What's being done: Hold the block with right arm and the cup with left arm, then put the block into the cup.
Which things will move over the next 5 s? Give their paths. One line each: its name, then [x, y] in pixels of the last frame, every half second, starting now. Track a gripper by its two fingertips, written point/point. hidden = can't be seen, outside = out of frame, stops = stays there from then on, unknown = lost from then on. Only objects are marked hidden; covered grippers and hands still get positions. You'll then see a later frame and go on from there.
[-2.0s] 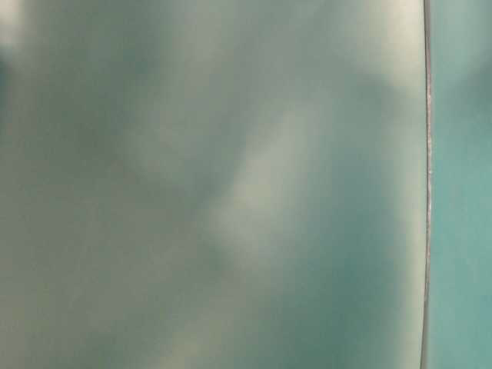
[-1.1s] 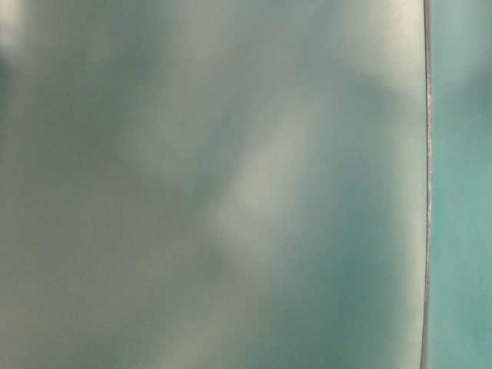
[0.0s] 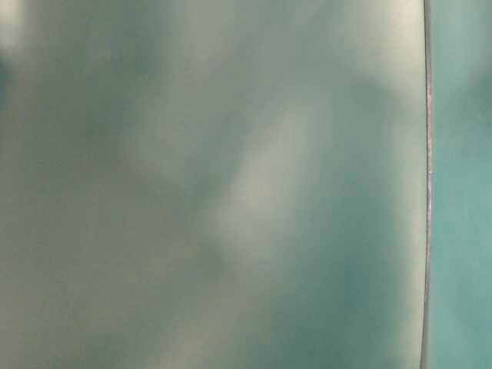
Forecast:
orange cup: hidden hidden [391, 345] [383, 275] [392, 250] [393, 249] [393, 250] [397, 251] [394, 233] [391, 218] [391, 211]
orange block: hidden hidden hidden hidden hidden hidden hidden hidden [319, 58] [303, 150] hidden
robot's left gripper: outside outside [414, 360]/[422, 322] [405, 288]/[415, 249] [413, 267]/[430, 228] [415, 269]/[433, 230] [415, 269]/[433, 230] [420, 273]/[439, 235] [416, 252]/[433, 211] [415, 235]/[431, 193] [415, 230]/[432, 187]
robot's right gripper: outside outside outside outside outside outside outside outside [297, 54]/[324, 32] [273, 164]/[303, 146] [276, 202]/[305, 181]

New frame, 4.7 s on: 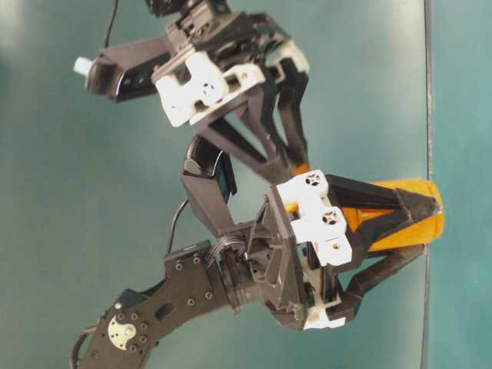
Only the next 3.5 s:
orange cup: [392, 216] [389, 207] [387, 199] stops
robot's left gripper: [416, 234]/[432, 191] [413, 221]/[428, 177] [410, 212]/[424, 167] stops
robot's right gripper: [272, 193]/[302, 173] [279, 202]/[307, 180] [298, 198]/[322, 175] [303, 198]/[330, 167] [302, 199]/[325, 167] [296, 197]/[319, 165] stops

